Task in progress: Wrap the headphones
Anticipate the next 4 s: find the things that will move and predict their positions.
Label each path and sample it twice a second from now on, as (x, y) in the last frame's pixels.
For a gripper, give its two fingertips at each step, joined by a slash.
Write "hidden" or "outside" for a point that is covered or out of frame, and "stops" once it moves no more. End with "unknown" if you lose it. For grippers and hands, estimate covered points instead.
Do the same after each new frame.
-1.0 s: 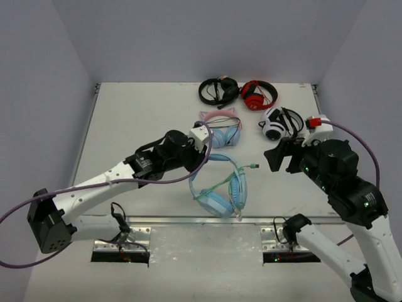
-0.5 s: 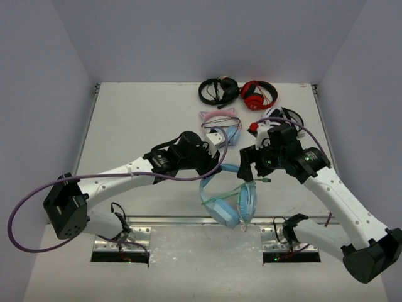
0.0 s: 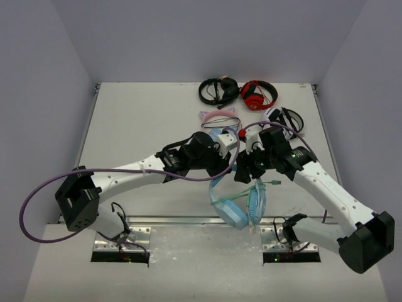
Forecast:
light blue headphones with green cable: (238, 198) (238, 194) (250, 184) (266, 171) (272, 170) (272, 169) (273, 165) (270, 162) (270, 162)
robot's left gripper: (231, 170)/(231, 171) (228, 161)/(236, 170) (194, 143)/(216, 150) (161, 169)/(181, 176) (162, 172)/(179, 181) (165, 175)/(182, 185) (164, 174)/(181, 185) (163, 174)/(181, 183) (136, 161)/(161, 157)
robot's right gripper: (235, 179)/(244, 173) (240, 173)/(241, 172) (251, 165)/(252, 163) (271, 148)/(273, 146) (278, 152)/(279, 151) (272, 159)/(284, 147) (274, 144)/(289, 134) (272, 136)/(290, 132) (284, 131)/(309, 131)

